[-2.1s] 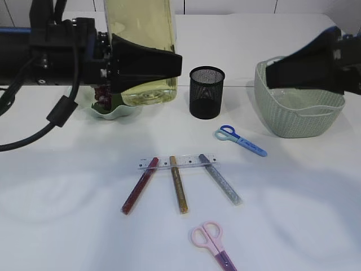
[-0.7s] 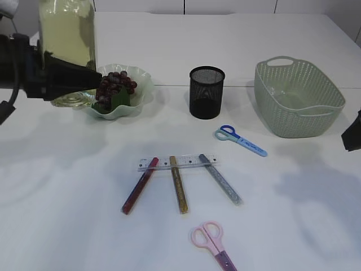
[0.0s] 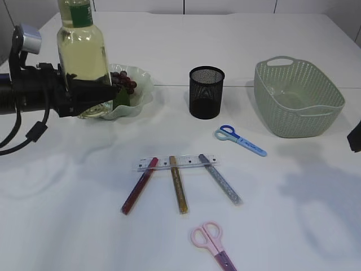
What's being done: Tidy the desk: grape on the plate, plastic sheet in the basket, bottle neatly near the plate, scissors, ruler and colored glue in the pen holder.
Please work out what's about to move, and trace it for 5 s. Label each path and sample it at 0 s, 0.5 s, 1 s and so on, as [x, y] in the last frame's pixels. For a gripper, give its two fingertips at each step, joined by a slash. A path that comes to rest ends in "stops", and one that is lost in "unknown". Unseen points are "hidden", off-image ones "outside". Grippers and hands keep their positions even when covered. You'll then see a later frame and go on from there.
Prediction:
bottle of yellow liquid: [85, 59] [89, 78] [93, 98] [96, 113] stops
robot's left gripper: [108, 79]/[116, 88] [112, 103]/[120, 112] [112, 119]/[121, 128] [110, 128]/[120, 137] [109, 127]/[120, 134] [108, 126]/[120, 134] [107, 125]/[122, 135] [104, 98]/[119, 110] [96, 64]/[113, 78] [78, 20]/[97, 32] [10, 23]/[34, 23]

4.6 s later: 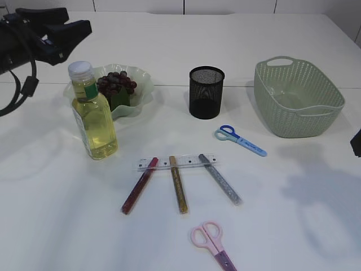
robot's left gripper: [68, 12]/[88, 23] [2, 30]/[26, 29] outside/[8, 64] outside outside/[4, 170] outside outside outside outside stops
robot's right gripper: [356, 151]/outside [356, 151]/outside [356, 151]/outside [356, 151]/outside [353, 151]/outside [338, 146]/outside [306, 153]/[335, 148] [272, 152]/[299, 145] [223, 195]/[249, 182] [218, 241]/[245, 225] [213, 248]/[237, 236]

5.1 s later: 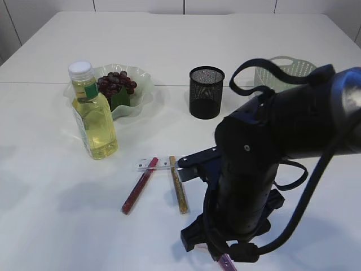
pink scissors: [215, 247] hidden [215, 247] [213, 247] [214, 226] [206, 178] [203, 112] [201, 46] [203, 51] [207, 73] [210, 86]
robot's right gripper: [212, 257]/[236, 244] [208, 269]/[231, 256] [207, 268]/[227, 256] [211, 265]/[222, 258] [206, 247]/[217, 241] [202, 161]/[213, 158] [202, 45]/[211, 46] [193, 33]/[201, 32] [204, 43]/[211, 41] [201, 57]/[211, 55] [191, 55]/[207, 52]

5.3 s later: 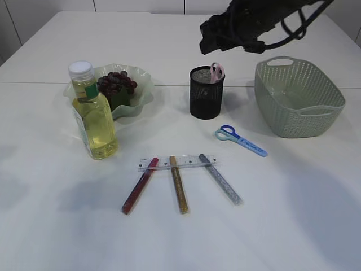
robot's right gripper: [201, 49]/[218, 47] [245, 78]/[263, 71] [243, 81]/[261, 74] [242, 103]/[257, 94] [234, 117]/[246, 107] [226, 125]/[238, 116] [218, 131]/[230, 122] [221, 130]/[233, 121] [222, 133]/[234, 125] [221, 143]/[233, 134] [227, 140]/[238, 131]

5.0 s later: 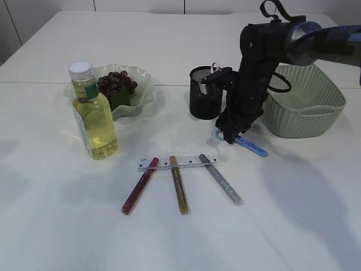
blue scissors: [239, 140] [239, 140] [239, 140] [236, 143] [233, 146] [230, 147] [228, 147] [228, 136] [223, 118] [214, 84] [207, 59]
robot's right gripper: [227, 140]/[238, 131] [227, 143]/[238, 134] [227, 145]/[238, 136] [228, 146]/[236, 140] [227, 146]/[233, 142] [223, 147]/[229, 144] [223, 146]/[228, 143] [222, 138]/[228, 134] [218, 120]/[225, 117] [209, 87]/[215, 85] [202, 41]/[210, 40]

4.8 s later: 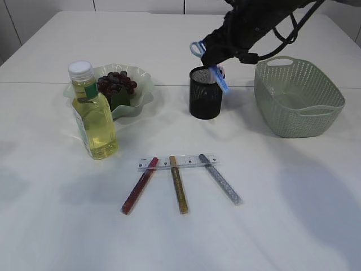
blue scissors: [209, 63] [205, 54] [201, 44] [204, 65] [208, 86] [208, 86] hidden hidden hidden [208, 86] hidden
robot's right gripper: [206, 64]/[212, 62] [205, 21]/[212, 20] [198, 35]/[205, 34] [195, 52]/[202, 51] [192, 56]/[202, 54] [205, 11]/[217, 9] [204, 32]/[217, 24] [180, 103]/[186, 89] [183, 140]/[184, 123] [185, 159]/[185, 141] [186, 170]/[185, 151]

